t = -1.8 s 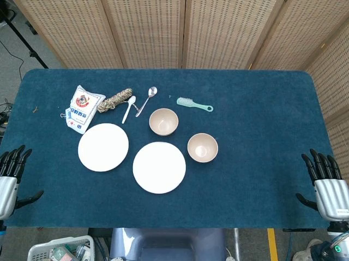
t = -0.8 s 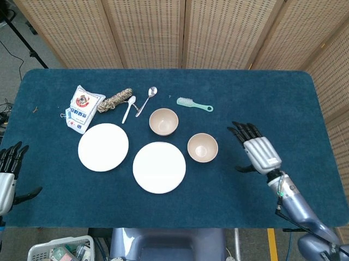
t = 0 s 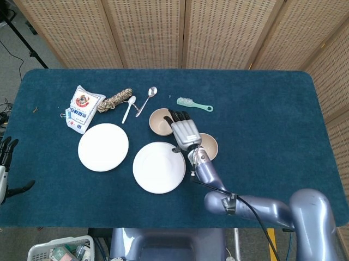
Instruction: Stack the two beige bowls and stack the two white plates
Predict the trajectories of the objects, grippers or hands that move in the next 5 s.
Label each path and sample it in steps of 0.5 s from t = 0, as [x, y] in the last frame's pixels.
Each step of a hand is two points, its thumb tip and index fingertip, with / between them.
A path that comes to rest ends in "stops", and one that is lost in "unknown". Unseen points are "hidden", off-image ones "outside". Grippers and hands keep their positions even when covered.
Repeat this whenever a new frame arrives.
beige bowl: [164, 122] [164, 122] [164, 121] [163, 118] [168, 117] [182, 129] [198, 141] [203, 143] [204, 145] stops
left robot hand: [34, 181]/[17, 140] [30, 178]/[10, 136] [28, 177]/[8, 136] [28, 177]/[8, 136] [31, 179]/[12, 137] [35, 180]/[18, 139] [39, 181]/[24, 140] stops
right robot hand: [172, 150]/[164, 117] [170, 144]/[165, 123] [169, 139]/[165, 128] [169, 136]/[165, 126] [175, 135]/[171, 125] [189, 145]/[185, 136] [205, 157]/[200, 148] [210, 159]/[205, 149] [211, 160]/[206, 150] [212, 162]/[203, 145] [216, 165]/[202, 142]

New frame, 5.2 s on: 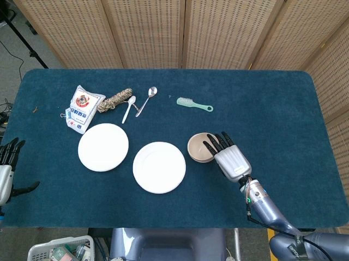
left robot hand: [39, 182]/[25, 141] [41, 183]/[27, 141] [41, 182]/[27, 141] [42, 183]/[29, 142] [51, 183]/[44, 143] [77, 187]/[83, 149] [108, 190]/[124, 158] [127, 190]/[145, 162] [133, 187]/[152, 163] [138, 186]/[158, 164] [142, 186]/[158, 171]
right robot hand: [218, 165]/[203, 142] [228, 174]/[215, 152] [227, 178]/[213, 158] [232, 172]/[219, 147] [265, 162]/[261, 125] [302, 172]/[310, 134] [310, 186]/[324, 147] stops

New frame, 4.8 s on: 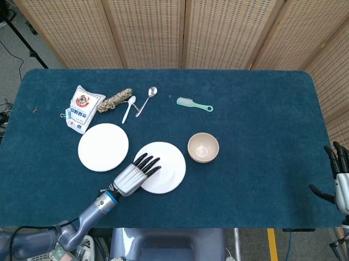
white plate: [159, 167] [160, 167] [158, 164] [150, 155] [131, 138] [107, 124] [102, 130] [100, 140] [101, 145] stops
left robot hand: [142, 186]/[161, 167] [144, 186]/[153, 178] [144, 179]/[149, 174] [138, 163]/[141, 158] [118, 143]/[120, 140] [92, 130]/[95, 126] [88, 138]/[90, 134] [81, 153]/[85, 142] [74, 164]/[78, 138] [74, 176]/[80, 140] [86, 185]/[95, 148]
right robot hand: [310, 185]/[324, 146] [309, 185]/[324, 146] [308, 186]/[323, 146] [308, 186]/[323, 146] [307, 186]/[322, 147] [305, 187]/[318, 147] [301, 188]/[313, 149] [299, 189]/[309, 150] stops

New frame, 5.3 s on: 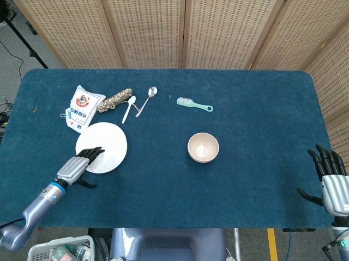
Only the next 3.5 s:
left robot hand: [97, 186]/[105, 150] [99, 189]/[108, 154] [100, 194]/[110, 158] [100, 198]/[111, 163] [100, 202]/[112, 166] [99, 200]/[110, 163] [84, 192]/[89, 154] [56, 184]/[47, 145]

